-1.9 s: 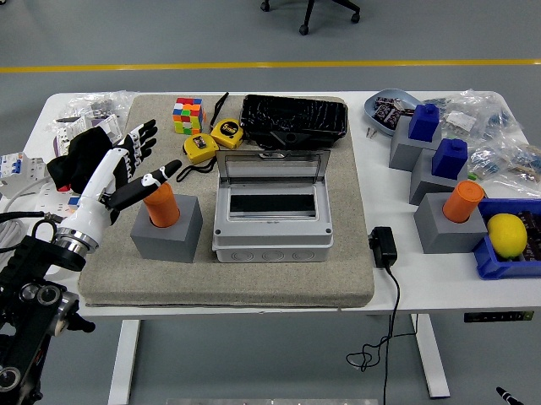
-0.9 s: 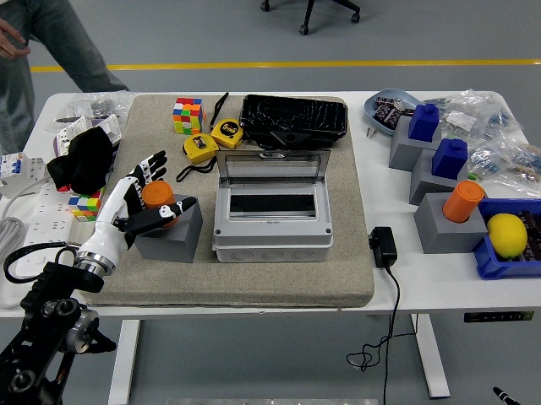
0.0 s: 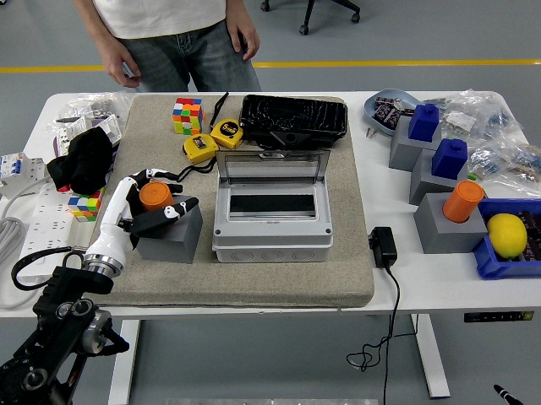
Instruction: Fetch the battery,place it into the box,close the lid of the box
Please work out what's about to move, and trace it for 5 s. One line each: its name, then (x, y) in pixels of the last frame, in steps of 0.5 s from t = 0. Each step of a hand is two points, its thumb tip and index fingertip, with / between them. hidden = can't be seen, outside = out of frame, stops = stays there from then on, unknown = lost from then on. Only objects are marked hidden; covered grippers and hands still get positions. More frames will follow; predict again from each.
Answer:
orange cylindrical battery: (159, 205) (161, 205) (156, 208) (149, 207) (147, 192) (177, 170) (270, 202) (293, 209) (277, 196) (275, 197) (269, 208)
left robot hand: (197, 201)/(178, 178) (202, 201)/(181, 185) (200, 200)/(175, 195) (192, 192)/(166, 191) (193, 172)/(164, 168) (236, 163)/(199, 141) (335, 234)/(304, 179) (353, 240)/(326, 190) (337, 219)/(310, 178) (335, 215)/(307, 177) (332, 219)/(322, 191)
human hand on the left: (139, 74)/(138, 84) (145, 52)/(148, 58) (140, 64)/(150, 68) (134, 69)/(143, 71) (138, 67)/(146, 70) (146, 60)/(154, 64) (171, 44)/(172, 50) (189, 39)/(189, 45) (189, 47)/(189, 54) stops
human hand on the right: (238, 51)/(246, 58) (296, 80)/(302, 87) (265, 79)/(270, 86) (267, 71)/(269, 76) (261, 70)/(265, 77) (249, 82)/(253, 90) (253, 150)/(263, 160) (252, 154)/(253, 171) stops

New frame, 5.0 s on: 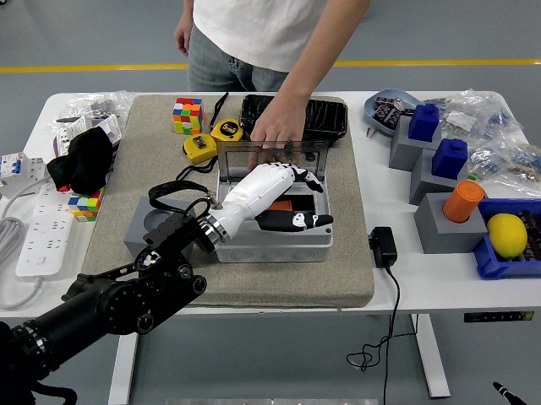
orange cylindrical battery: (269, 208) hidden (256, 213) (256, 213) (256, 213) (256, 213) (256, 213) hidden (256, 213) stops
transparent hinged box lid: (272, 161) (272, 161) (272, 161) (272, 161) (273, 164) (273, 169) (273, 182) (272, 198) stops
left robot hand: (332, 219)/(322, 191) (341, 222)/(336, 187) (330, 182)/(316, 143) (316, 172)/(297, 120) (310, 182)/(287, 115) (315, 192)/(292, 118) (325, 213)/(302, 137) (317, 210)/(301, 145) (242, 127)/(260, 123) (45, 84)/(87, 54) (0, 96)/(10, 56)
human hand on the left: (187, 48)/(188, 55) (186, 48)/(187, 56) (186, 49)/(187, 56) (182, 47)/(183, 54) (178, 45)/(179, 51) (177, 42)/(179, 49) (172, 35)/(174, 42) (156, 17)/(155, 24) outside outside outside
human hand on the right: (251, 153)/(251, 170) (251, 153)/(251, 170) (252, 152)/(252, 169) (252, 152)/(253, 169) (252, 152)/(254, 170) (252, 151)/(255, 168) (248, 145)/(256, 164) (225, 141)/(237, 148) (94, 78)/(105, 87) outside outside

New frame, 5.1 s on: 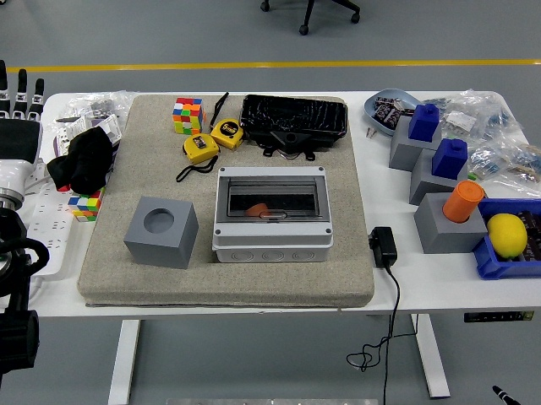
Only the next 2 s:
left robot hand: (0, 101)/(2, 61) (0, 121)/(8, 87) (29, 116)/(43, 106) (69, 116)/(97, 122) (62, 120)/(100, 128)

